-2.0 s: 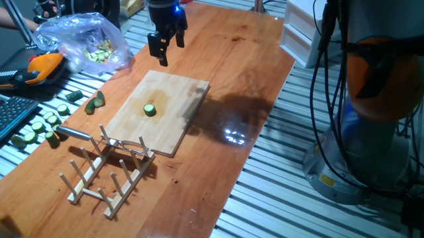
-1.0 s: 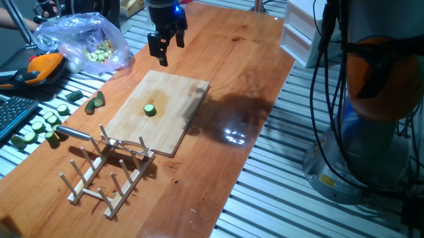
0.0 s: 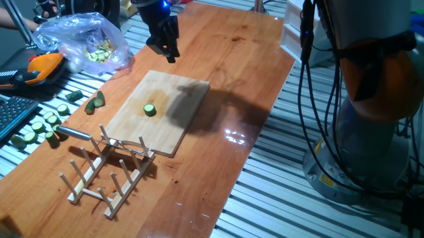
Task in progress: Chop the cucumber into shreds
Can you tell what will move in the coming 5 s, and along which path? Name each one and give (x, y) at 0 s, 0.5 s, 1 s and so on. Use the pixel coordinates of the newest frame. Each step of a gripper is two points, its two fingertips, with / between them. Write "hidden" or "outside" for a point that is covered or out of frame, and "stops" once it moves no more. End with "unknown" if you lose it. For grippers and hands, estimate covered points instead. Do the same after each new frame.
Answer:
black robot gripper: (172, 62)/(177, 56) (174, 60)/(175, 56) (174, 60)/(175, 56) (174, 60)/(175, 56) (174, 60)/(175, 56) (174, 60)/(175, 56) (171, 61)/(172, 57) (157, 66)/(159, 62) (145, 83)/(146, 78) (136, 94)/(137, 89) (136, 94)/(137, 89)

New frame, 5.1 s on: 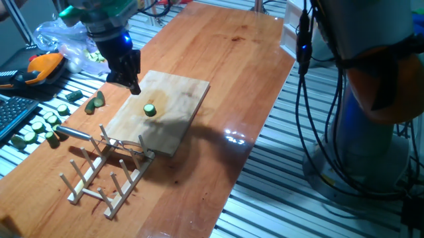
black robot gripper: (136, 94)/(137, 89) (136, 94)/(137, 89) (123, 105)/(124, 100) (112, 123)/(116, 118) (107, 138)/(115, 129) (105, 146)/(115, 133) (103, 153)/(115, 136) (113, 151)/(120, 141) (117, 149)/(120, 145) (117, 148)/(119, 145) (117, 143)/(119, 140)

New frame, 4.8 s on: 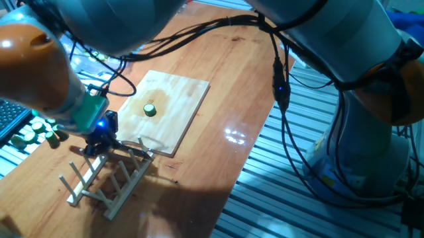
steel cleaver: (109, 145) (111, 133) (116, 115) (119, 102) (124, 98) (129, 97) (135, 95) (137, 99) (138, 102) (137, 98) (138, 96)
black robot gripper: (117, 148)/(119, 145) (116, 135)/(118, 132) (120, 116)/(122, 113) (122, 103)/(124, 99) (127, 100)/(129, 96) (133, 98)/(135, 95) (138, 97)/(140, 94) (140, 101)/(142, 98) (142, 104)/(144, 101) (141, 100)/(143, 96) (142, 98)/(144, 95)

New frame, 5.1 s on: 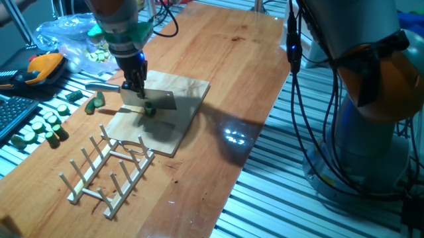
steel cleaver: (138, 96) (140, 99) (137, 99) (138, 97) (139, 96) (140, 95) (141, 94) (139, 99) (138, 105) stops
cucumber piece: (150, 110) (150, 110) (150, 110) (151, 110) (152, 110) (153, 110) (154, 109) (153, 112) (152, 116) stops
black robot gripper: (142, 98)/(144, 95) (144, 101)/(146, 98) (140, 100)/(142, 97) (140, 98)/(142, 95) (141, 97)/(143, 94) (143, 97)/(145, 93) (144, 96)/(146, 93) (141, 101)/(143, 98) (140, 106)/(142, 103) stops

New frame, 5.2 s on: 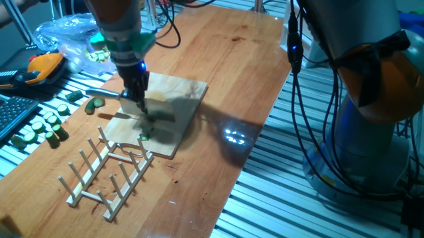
steel cleaver: (137, 105) (140, 97) (140, 95) (137, 93) (136, 95) (137, 98) stops
black robot gripper: (141, 107)/(143, 104) (144, 100)/(146, 97) (144, 97)/(146, 94) (141, 96)/(143, 92) (140, 97)/(142, 94) (140, 100)/(142, 97) (141, 103)/(143, 100) stops

